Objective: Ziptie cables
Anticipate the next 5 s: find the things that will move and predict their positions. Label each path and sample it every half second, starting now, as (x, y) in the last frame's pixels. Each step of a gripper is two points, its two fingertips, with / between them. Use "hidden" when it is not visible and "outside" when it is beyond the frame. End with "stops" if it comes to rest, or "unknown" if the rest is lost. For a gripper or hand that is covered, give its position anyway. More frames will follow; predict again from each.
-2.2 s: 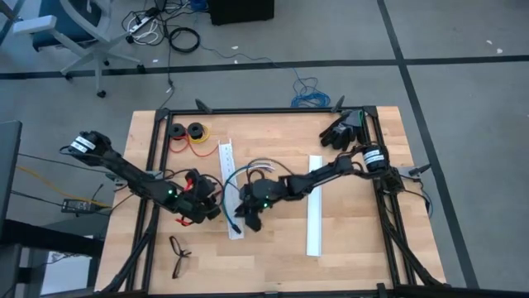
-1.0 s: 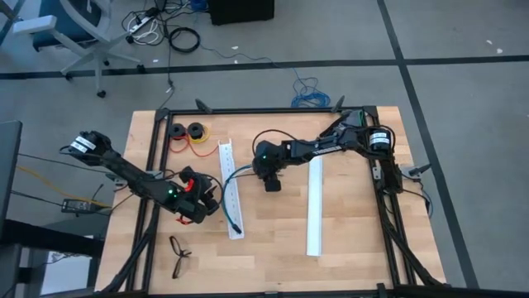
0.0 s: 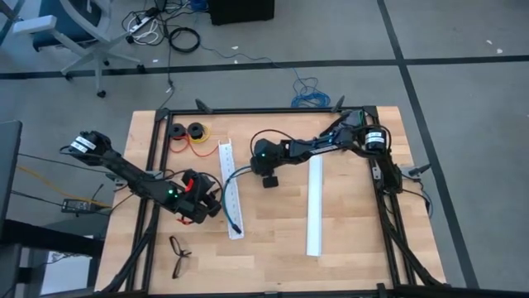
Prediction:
white slotted cable duct: (231, 190) (231, 186) (232, 179) (232, 178) (232, 177) (231, 177) (231, 177) (231, 177) (231, 177) (232, 175) (238, 179)
multicoloured wire bundle: (236, 185) (235, 178) (235, 170) (234, 170) (234, 170) (234, 170) (234, 171) (234, 171) (234, 170) (238, 168) (245, 177)
black zip tie: (255, 171) (252, 159) (250, 147) (251, 151) (252, 153) (252, 154) (252, 157) (253, 160) (253, 163) (257, 171) (251, 198)
robot's left gripper: (215, 183)/(220, 189) (216, 183)/(220, 189) (216, 184)/(221, 190) (219, 179)/(224, 185) (217, 169)/(223, 174) (217, 166)/(223, 172) (228, 170)/(233, 176) (205, 155)/(212, 158) (208, 140)/(215, 142) (232, 132)/(238, 136) (262, 145)/(265, 150)
robot's right gripper: (255, 169)/(255, 165) (250, 153)/(250, 153) (251, 140)/(251, 139) (251, 145)/(251, 144) (249, 154)/(248, 148) (265, 153)/(265, 148) (281, 157)/(282, 155) (288, 148)/(288, 148) (287, 154)/(287, 154) (290, 152)/(290, 152) (303, 152)/(303, 152)

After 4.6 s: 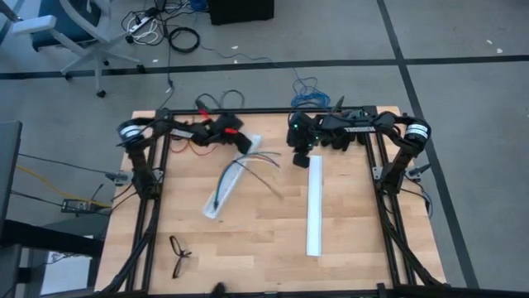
multicoloured wire bundle: (241, 168) (246, 179) stops
black zip tie: (258, 177) (250, 204) stops
robot's left gripper: (244, 135)/(248, 139) (261, 137)/(265, 143) (232, 137)/(237, 144) (222, 159)/(227, 167) (212, 169)/(217, 175) stops
robot's right gripper: (294, 152)/(294, 152) (304, 151)/(304, 151) (323, 173)/(323, 173) (297, 194)/(297, 194) (272, 195)/(272, 195) (277, 176)/(277, 176) (278, 178)/(281, 170) (274, 181)/(277, 169) (272, 192)/(274, 182) (268, 192)/(270, 183) (268, 194)/(271, 187)

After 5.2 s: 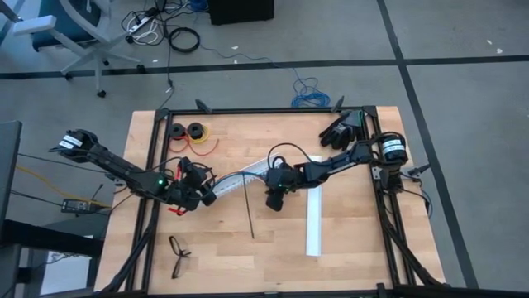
multicoloured wire bundle: (245, 179) (250, 180) (253, 172) (256, 168) stops
black zip tie: (248, 205) (253, 207) (262, 195) (267, 188) stops
robot's left gripper: (213, 168)/(217, 175) (213, 168)/(217, 175) (213, 168)/(218, 175) (213, 169)/(218, 175) (220, 174)/(224, 180) (234, 184)/(238, 190) (236, 187)/(239, 190) (237, 185)/(240, 188) (236, 185)/(239, 188) (234, 182)/(236, 185) (231, 187)/(234, 190)
robot's right gripper: (269, 194)/(272, 188) (277, 184)/(277, 184) (284, 167)/(284, 167) (279, 161)/(280, 158) (275, 158)/(277, 150) (276, 153)/(276, 146) (275, 143)/(273, 139) (269, 142)/(267, 139) (275, 152)/(274, 152) (279, 154)/(279, 154) (291, 147)/(291, 147)

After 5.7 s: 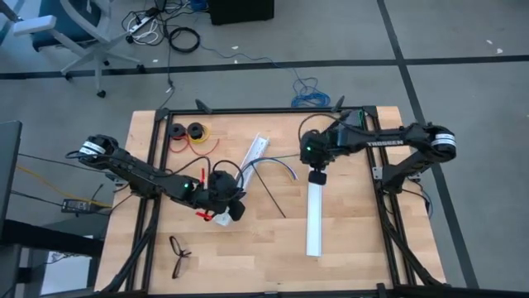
multicoloured wire bundle: (257, 168) (257, 168) (257, 168) (258, 171) (258, 176) (257, 178) (257, 180) (256, 180) (256, 180) (257, 179) (258, 174)
black zip tie: (268, 190) (268, 190) (268, 190) (266, 194) (262, 201) (257, 204) (253, 207) (251, 208) (252, 208) (255, 207) (259, 202)
robot's left gripper: (243, 189)/(246, 192) (238, 186)/(243, 192) (224, 189)/(229, 194) (222, 197)/(225, 201) (217, 191)/(217, 192) (213, 188)/(213, 189) stops
robot's right gripper: (310, 166)/(310, 166) (307, 176)/(307, 176) (302, 176)/(302, 176) (299, 175)/(299, 175) (289, 171)/(289, 171) (281, 178)/(281, 177) (275, 187)/(276, 179) (275, 186)/(277, 174) (272, 193)/(274, 182) (288, 189)/(289, 182) (289, 176)/(290, 175)

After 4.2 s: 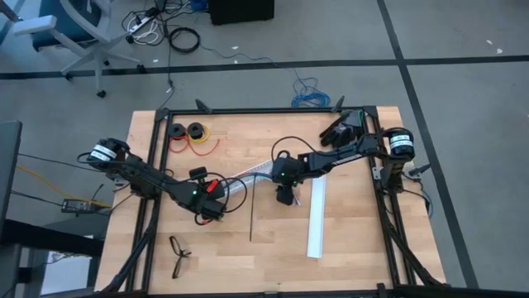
white slotted cable duct: (244, 180) (244, 179) (244, 178) (245, 178) (245, 178) (245, 178) (245, 178) (246, 179) (249, 180) (253, 184) (255, 184)
multicoloured wire bundle: (256, 180) (258, 178) (258, 171) (260, 165) (261, 166) (262, 166) (263, 168) (265, 169) (267, 169) (274, 175) (278, 175)
black zip tie: (252, 208) (256, 206) (261, 199) (269, 194) (271, 193) (270, 193) (272, 192) (274, 191) (277, 192) (282, 200) (286, 200)
robot's left gripper: (211, 188)/(211, 188) (211, 188)/(211, 188) (212, 188)/(212, 189) (213, 188)/(213, 189) (213, 188)/(213, 189) (213, 189)/(214, 190) (214, 189)/(214, 190) (216, 190)/(216, 191) (217, 189)/(217, 190) (221, 188)/(221, 189) (225, 187)/(225, 188)
robot's right gripper: (279, 191)/(281, 181) (291, 185)/(292, 181) (287, 165)/(287, 165) (290, 156)/(290, 156) (288, 161)/(288, 159) (292, 162)/(292, 155) (290, 151)/(291, 146) (275, 158)/(275, 158) (274, 159)/(274, 159) (272, 163)/(271, 158) (278, 169)/(277, 165)

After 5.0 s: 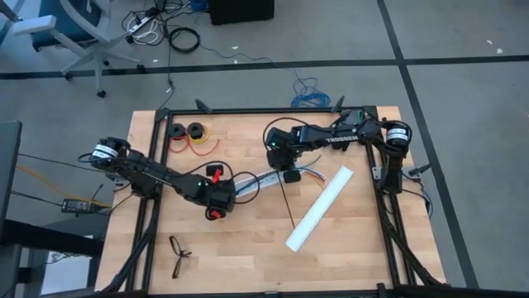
white slotted cable duct: (255, 184) (255, 180) (252, 180) (249, 180) (248, 181) (248, 181) (248, 181) (251, 182) (253, 181) (252, 181) (250, 172)
black zip tie: (286, 200) (284, 199) (281, 198) (278, 197) (276, 196) (275, 196) (275, 196) (276, 195) (279, 193) (277, 194) (268, 190)
robot's left gripper: (225, 187)/(225, 188) (225, 182)/(225, 184) (225, 177)/(227, 185) (228, 171)/(230, 179) (226, 169)/(228, 176) (229, 176)/(231, 182) (231, 181)/(233, 186) (224, 186)/(224, 189) (234, 184)/(235, 186) (230, 182)/(232, 188) (227, 162)/(230, 170)

